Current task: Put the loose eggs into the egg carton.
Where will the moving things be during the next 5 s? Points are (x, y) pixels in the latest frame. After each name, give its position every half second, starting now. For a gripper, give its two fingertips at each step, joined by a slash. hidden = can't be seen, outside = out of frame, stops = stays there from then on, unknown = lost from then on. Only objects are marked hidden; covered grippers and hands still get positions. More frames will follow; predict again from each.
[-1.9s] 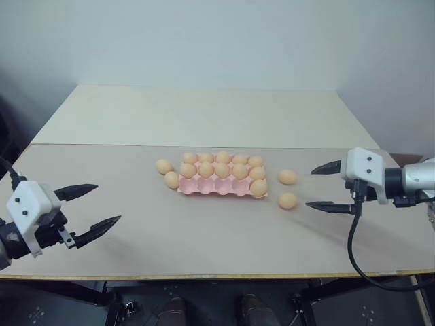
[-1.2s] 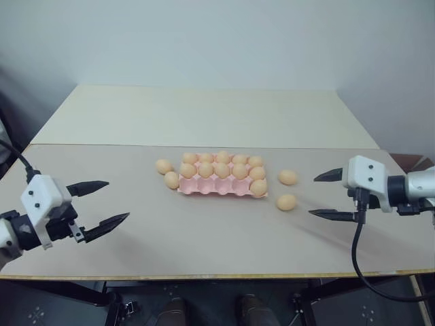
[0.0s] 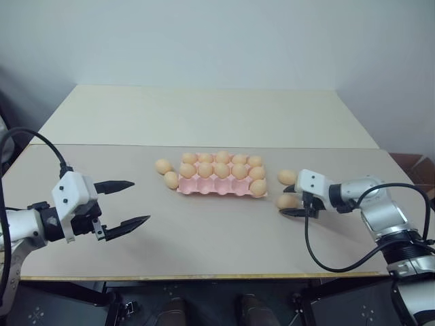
light brown egg: (287, 202) (267, 185) (248, 179) (242, 185) stops
light brown egg: (287, 177) hidden hidden hidden (287, 177) (287, 177) (287, 177) (286, 177) (286, 177) (250, 171) (230, 179)
left gripper: (135, 183)/(151, 216) (134, 183)/(150, 216) (132, 185)/(148, 217) (130, 186)/(147, 218) stops
right gripper: (283, 192)/(279, 211) (262, 175)/(259, 193) (244, 168)/(241, 187) (246, 164)/(242, 190) (306, 176)/(298, 206) (329, 180)/(318, 208) (308, 171)/(295, 192) (289, 166)/(275, 183) (285, 170)/(276, 180) (248, 162)/(243, 175) (226, 167)/(221, 185)

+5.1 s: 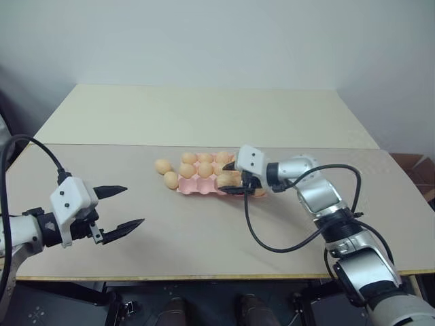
light brown egg: (163, 166) (163, 166) (164, 166) (166, 166) (166, 166) (166, 166) (163, 166) (167, 165) (182, 165) (200, 172) (206, 181)
left gripper: (128, 189)/(145, 219) (126, 189)/(143, 219) (90, 190)/(114, 215) (106, 175)/(129, 196) (137, 156)/(155, 175) (153, 150)/(171, 164) (158, 154)/(174, 164) (166, 157)/(178, 167) (182, 156)/(191, 171) (202, 162)/(209, 180) (207, 164)/(213, 185)
right gripper: (222, 168)/(217, 188) (228, 160)/(224, 187) (275, 173)/(268, 201) (279, 174)/(271, 202) (280, 171)/(269, 198) (283, 171)/(270, 198) (285, 169)/(270, 195) (285, 169)/(270, 195) (285, 169)/(270, 194) (287, 171)/(271, 196) (289, 172)/(273, 198)

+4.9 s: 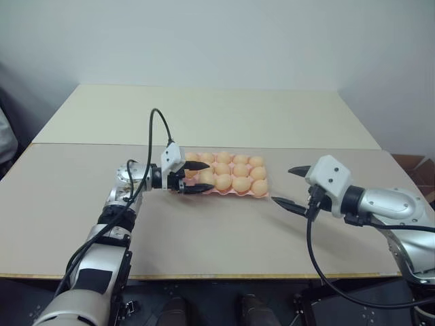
light brown egg: hidden (169, 183) (174, 183) (174, 182) (176, 181) (176, 182) (170, 181) (179, 177) (189, 180) (190, 185) (187, 185)
left gripper: (210, 166)/(215, 186) (197, 156)/(204, 183) (144, 170)/(154, 197) (144, 172)/(154, 197) (167, 167)/(176, 190) (175, 172)/(183, 192) (171, 174)/(179, 189) (181, 169)/(189, 184) (193, 165)/(198, 185) (184, 164)/(188, 185) (148, 170)/(154, 194)
right gripper: (287, 171)/(271, 197) (294, 175)/(279, 204) (291, 181)/(281, 214) (291, 180)/(281, 212) (293, 181)/(281, 212) (295, 178)/(282, 209) stops

